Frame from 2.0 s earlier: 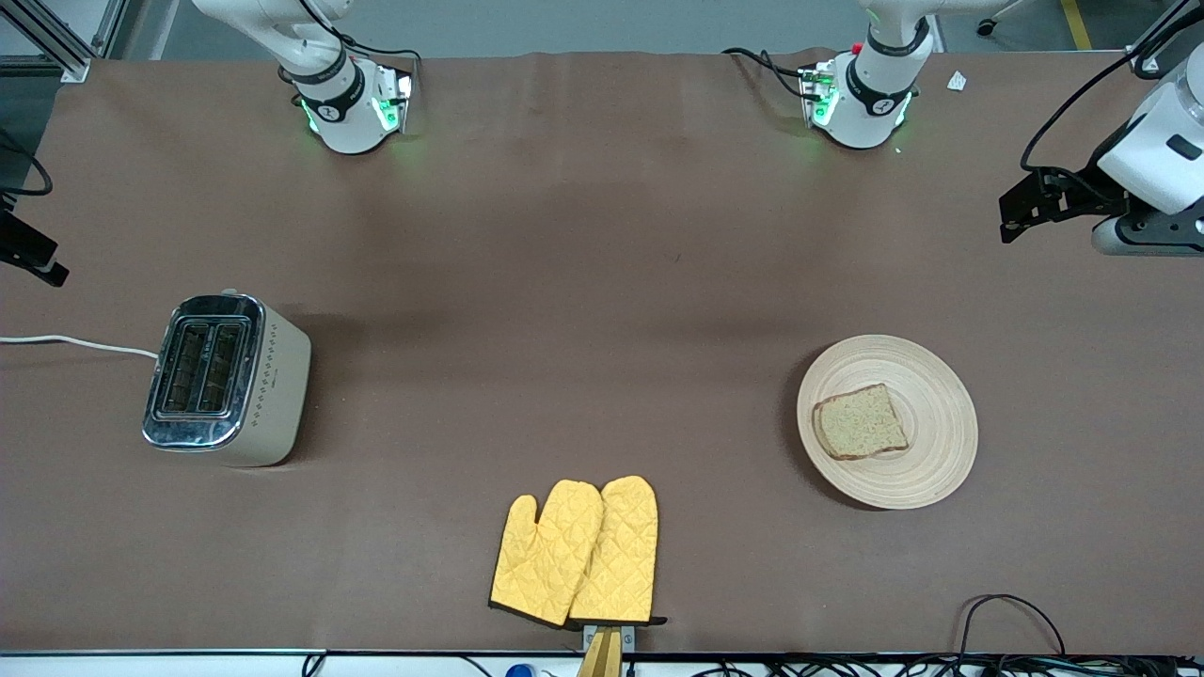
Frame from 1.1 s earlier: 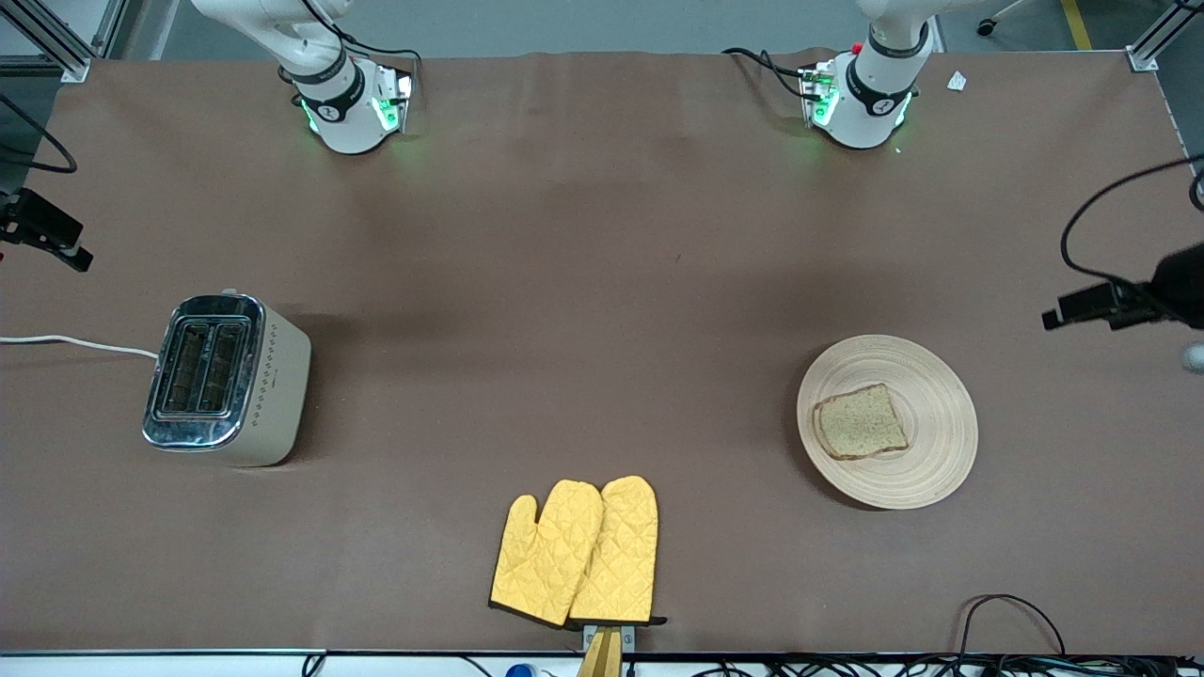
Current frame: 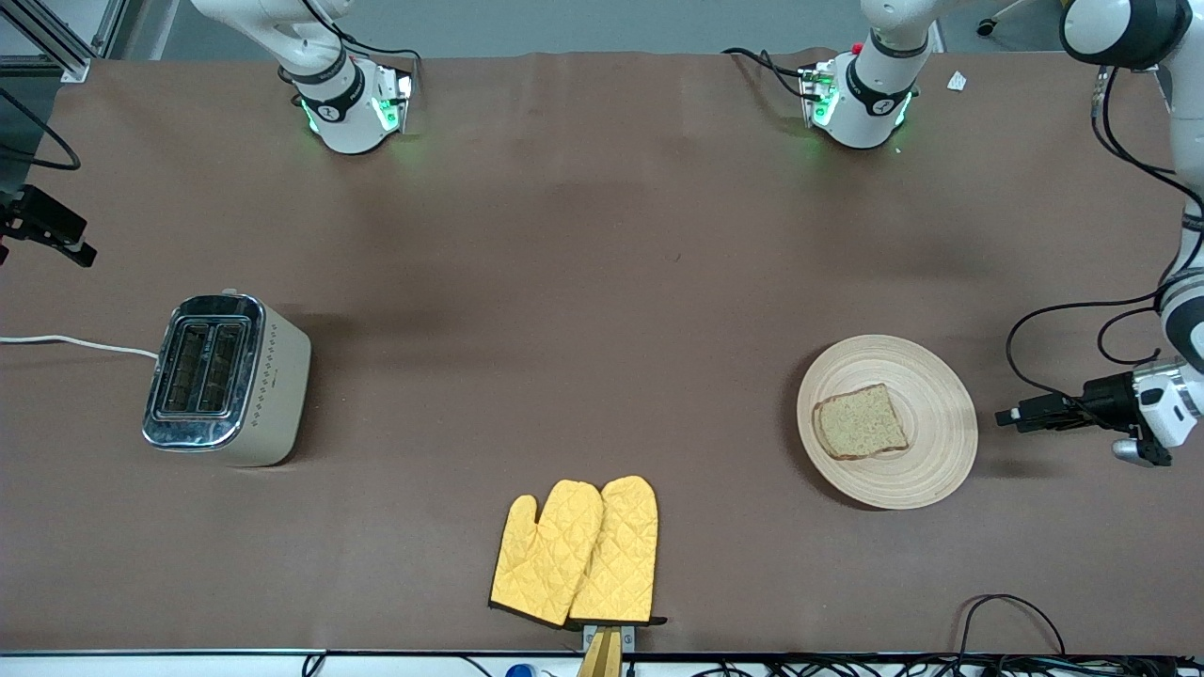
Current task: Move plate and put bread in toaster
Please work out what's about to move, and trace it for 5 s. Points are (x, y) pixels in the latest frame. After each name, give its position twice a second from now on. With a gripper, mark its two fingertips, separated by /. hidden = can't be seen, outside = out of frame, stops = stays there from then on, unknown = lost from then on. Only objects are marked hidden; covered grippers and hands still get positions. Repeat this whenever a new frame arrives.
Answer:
round wooden plate: (888, 421) (888, 421) (888, 421) (873, 418) (778, 405) (683, 392) (592, 380) (587, 377) stops
slice of bread: (860, 423) (860, 423) (859, 423) (843, 420) (749, 406) (655, 391) (566, 378) (561, 375) stops
robot's left gripper: (1000, 421)/(1019, 427) (976, 433)/(986, 438) (956, 421)/(960, 425) (952, 420)/(953, 421) (844, 407)/(845, 409) (742, 399)/(743, 401) (661, 395)/(663, 397) (646, 389)/(649, 392) (699, 432)/(714, 436) (803, 475)/(830, 473) (917, 452)/(970, 448)
robot's right gripper: (8, 259)/(90, 261) (9, 260)/(91, 261) (10, 260)/(92, 261) (10, 260)/(92, 262) (12, 260)/(93, 263) (1, 260)/(84, 261) outside/(77, 260) (83, 283)/(158, 278) (257, 323)/(320, 321) (431, 342)/(486, 345) (497, 355)/(541, 361)

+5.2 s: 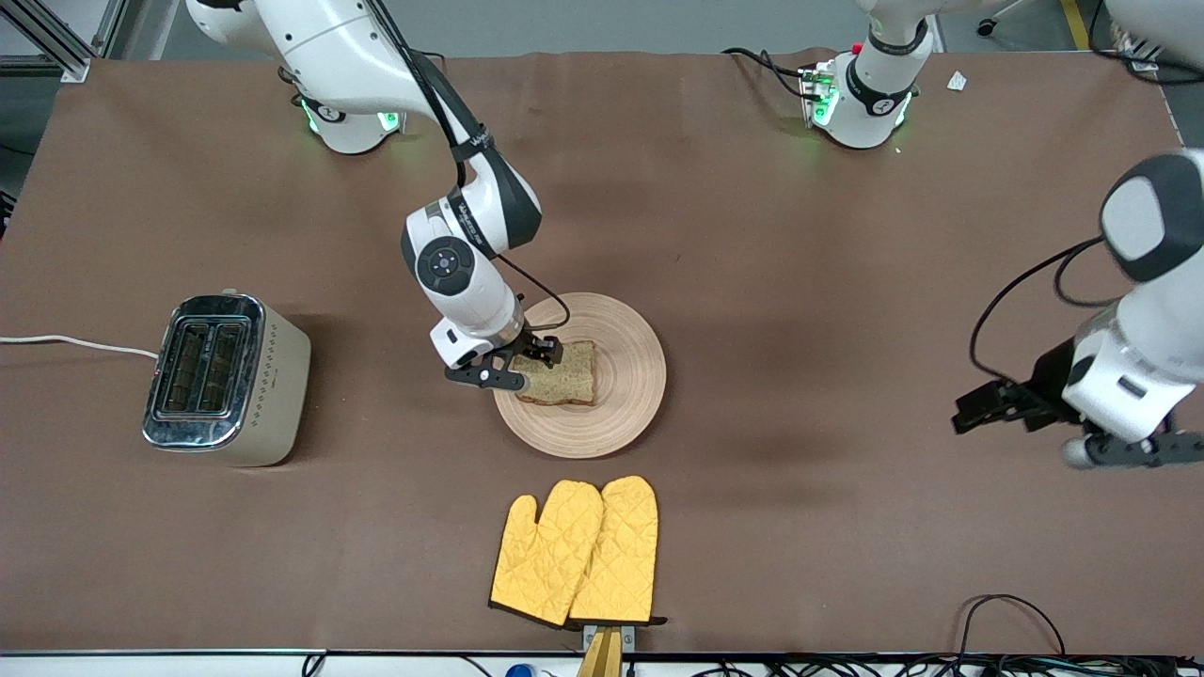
slice of bread: (555, 372) (555, 372) (558, 374) (548, 372) (519, 368) (376, 354) (215, 354) (158, 357) (164, 364) (175, 369) (188, 372)
robot's left gripper: (960, 425)/(1024, 423) (1049, 312)/(1132, 306) (1060, 214)/(1149, 208) (1042, 214)/(1127, 213) (1035, 218)/(1120, 217) (1033, 231)/(1118, 230) (1036, 234)/(1121, 233) (1026, 228)/(1112, 230) stops
robot's right gripper: (508, 358)/(548, 363) (507, 362)/(542, 368) (515, 368)/(534, 371) (524, 369)/(528, 369) (489, 355)/(493, 356) (333, 338)/(338, 339) (154, 347)/(160, 347) (125, 353)/(131, 353) (135, 353)/(140, 353) (148, 349)/(153, 350) (167, 351)/(171, 351)

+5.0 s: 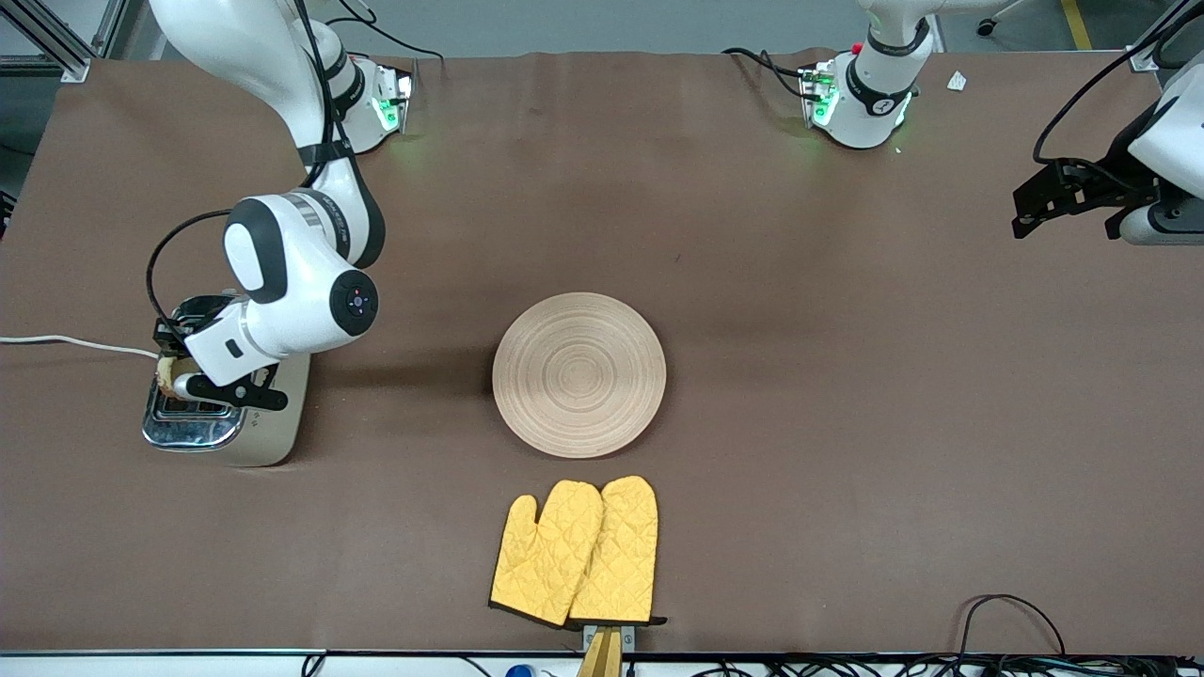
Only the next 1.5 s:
robot's right gripper: (166, 350)/(170, 351) (168, 354)/(192, 361) (161, 341)/(228, 352) (89, 290)/(159, 293)

